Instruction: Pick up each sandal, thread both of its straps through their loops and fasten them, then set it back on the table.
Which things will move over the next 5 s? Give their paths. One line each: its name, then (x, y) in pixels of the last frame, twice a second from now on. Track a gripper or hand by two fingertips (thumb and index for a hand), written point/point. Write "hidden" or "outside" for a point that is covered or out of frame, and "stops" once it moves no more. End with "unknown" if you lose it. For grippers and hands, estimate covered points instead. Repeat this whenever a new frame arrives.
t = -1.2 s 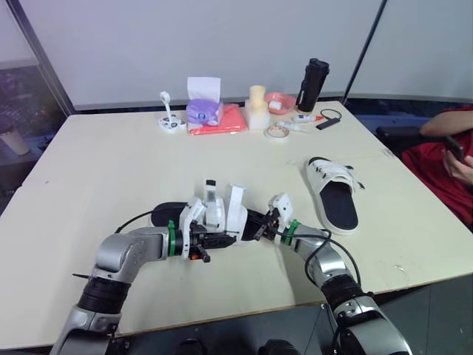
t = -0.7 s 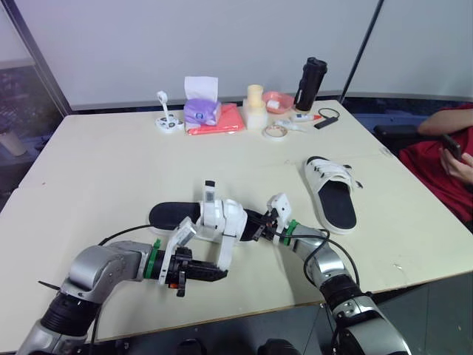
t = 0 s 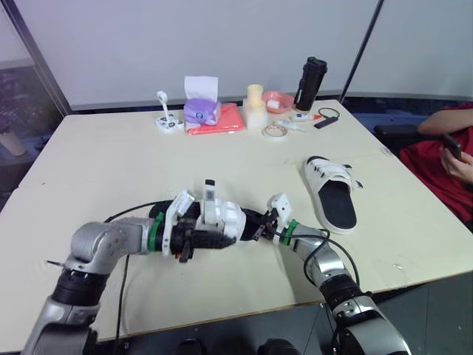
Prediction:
white sandal with black insole: (210, 220) (210, 220) (210, 220) (210, 219) (211, 219) (213, 219) (216, 218) (220, 218) (220, 212) (220, 211) (221, 201)
left gripper: (235, 242)/(234, 239) (245, 212)/(243, 209) (245, 174)/(231, 160) (246, 177)/(236, 167) (246, 180)/(242, 175) (240, 184)/(239, 181) (223, 189)/(222, 187) (207, 194)/(204, 192) (218, 208)/(212, 203) (242, 202)/(234, 202) (241, 187)/(236, 189)
right gripper: (245, 211)/(243, 215) (245, 211)/(244, 215) (245, 211)/(244, 215) (246, 211)/(244, 215) (247, 211)/(245, 215) (252, 212)/(251, 216) (266, 216)/(265, 220) (279, 220)/(279, 223) (300, 223)/(300, 225) stops
human hand: (462, 153)/(443, 149) (464, 158)/(446, 152) (464, 158)/(446, 152) (465, 159)/(447, 152) (466, 161)/(448, 152) (467, 161)/(449, 152) outside outside outside outside outside

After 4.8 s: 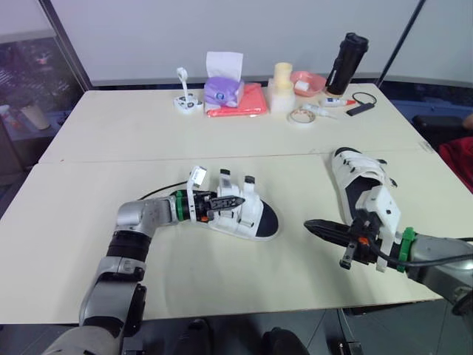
white sandal with black insole: (223, 211) (217, 187) (211, 172) (212, 180) (212, 192) (209, 197) (209, 197) (214, 195) (215, 181) (214, 175) (204, 178)
left gripper: (245, 200)/(240, 202) (234, 168)/(229, 170) (233, 145)/(225, 149) (235, 167)/(219, 162) (225, 195)/(209, 179) (218, 196)/(207, 187) (235, 197)/(224, 193) (237, 186)/(232, 189) (231, 162)/(226, 163) (226, 138)/(220, 149) (205, 160)/(200, 161)
right gripper: (304, 223)/(304, 225) (301, 219)/(301, 221) (298, 218)/(298, 220) (298, 221)/(298, 223) (295, 224)/(295, 226) (293, 227)/(293, 229) (293, 228)/(293, 230) (297, 228)/(297, 230) (296, 227)/(296, 229) (293, 223)/(293, 225) (296, 220)/(296, 223)

